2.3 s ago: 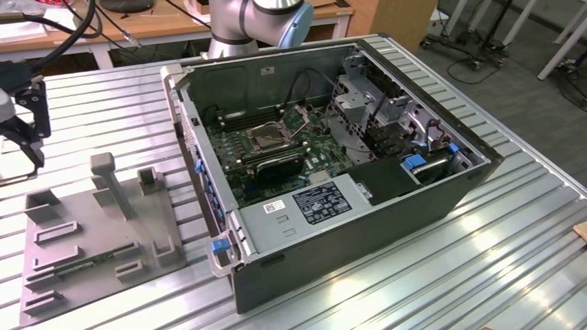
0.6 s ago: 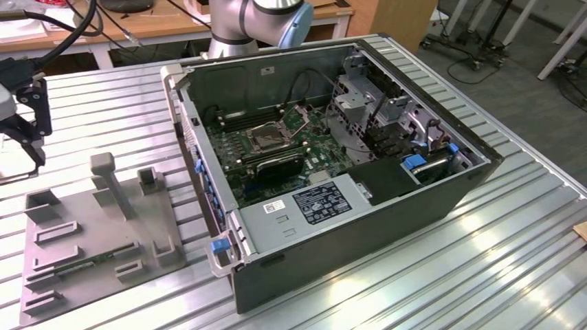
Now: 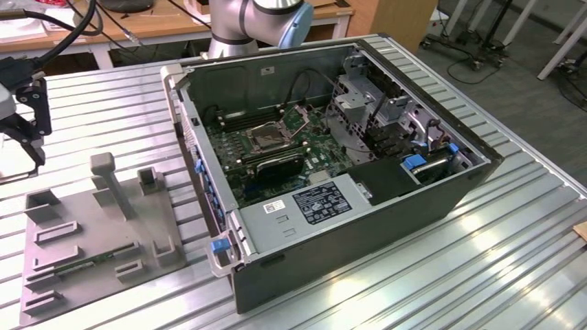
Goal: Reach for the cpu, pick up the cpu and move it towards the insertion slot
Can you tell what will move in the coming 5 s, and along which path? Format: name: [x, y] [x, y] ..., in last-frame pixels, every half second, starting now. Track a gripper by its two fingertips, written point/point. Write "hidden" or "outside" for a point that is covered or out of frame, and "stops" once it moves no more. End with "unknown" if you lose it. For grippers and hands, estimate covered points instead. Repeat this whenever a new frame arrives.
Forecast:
square silver CPU: [14, 166] [16, 165] [20, 164] [27, 162] [34, 161] [41, 159] [46, 158] [50, 157] [55, 156] [59, 155] [63, 154]
black two-finger gripper: [0, 177]/[41, 165] [0, 176]/[43, 164] [3, 175]/[48, 163] [9, 173]/[54, 161] [17, 172]/[61, 160] [24, 170]/[67, 158] [29, 169]/[72, 157] [34, 168]/[77, 156] [39, 167]/[82, 155] [43, 166]/[85, 154] [47, 165]/[89, 153]

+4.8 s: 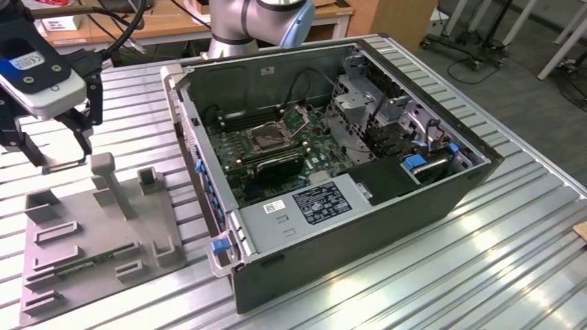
square silver CPU: [61, 155] [65, 154] [69, 153] [72, 153] [75, 152] [77, 151] [80, 151] [83, 150] stops
black two-finger gripper: [45, 165]/[87, 153] [49, 164]/[91, 153] [53, 164]/[94, 152] [55, 164]/[97, 152] [58, 163]/[100, 151] [62, 162]/[103, 150] [65, 161]/[106, 150] [68, 160]/[108, 149] stops

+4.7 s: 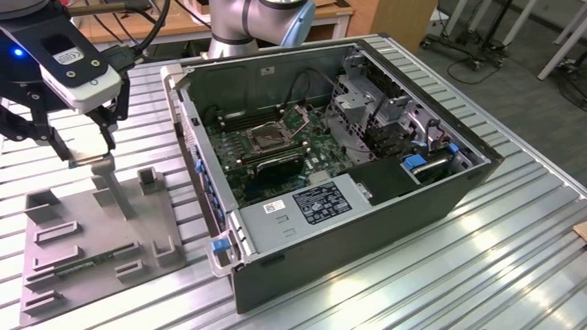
square silver CPU: [87, 149] [88, 149] [89, 149] [90, 148] [91, 148] [94, 147] [100, 146] [107, 145] [113, 143] [117, 142] [122, 141]
black two-finger gripper: [72, 159]/[112, 148] [73, 159]/[113, 148] [74, 159]/[114, 148] [74, 159]/[115, 148] [76, 159]/[116, 147] [78, 158]/[119, 146] [85, 157]/[124, 145] [91, 156]/[130, 144] [96, 154]/[135, 143] [101, 153]/[140, 142] [106, 152]/[145, 141]

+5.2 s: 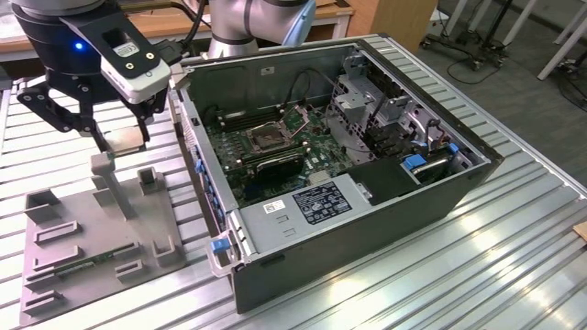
square silver CPU: [124, 140] [128, 140] [133, 139] [137, 138] [142, 136] [148, 135] [155, 134] [163, 132] [171, 131] [178, 129] [180, 128]
black two-finger gripper: [108, 151]/[147, 140] [113, 150]/[151, 139] [117, 149]/[155, 138] [121, 148]/[159, 138] [127, 146]/[164, 136] [133, 145]/[169, 134] [140, 144]/[176, 133] [147, 142]/[184, 131] [155, 140]/[191, 130] [162, 138]/[198, 128] [165, 138]/[200, 128]

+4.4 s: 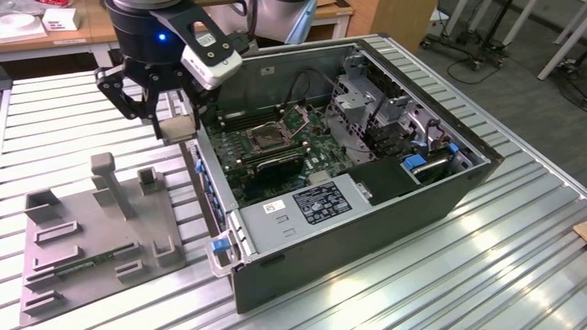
square silver CPU: [177, 129] [180, 129] [183, 128] [185, 127] [188, 126] [195, 125] [202, 124] [209, 122] [216, 121] [219, 120] [221, 120]
black two-finger gripper: [161, 138]/[197, 128] [164, 138]/[200, 128] [167, 137]/[203, 127] [170, 136]/[205, 126] [172, 136]/[208, 126] [179, 134]/[214, 124] [187, 133]/[221, 123] [193, 131]/[228, 122] [200, 130]/[234, 120] [204, 129]/[238, 119] [206, 128]/[240, 119]

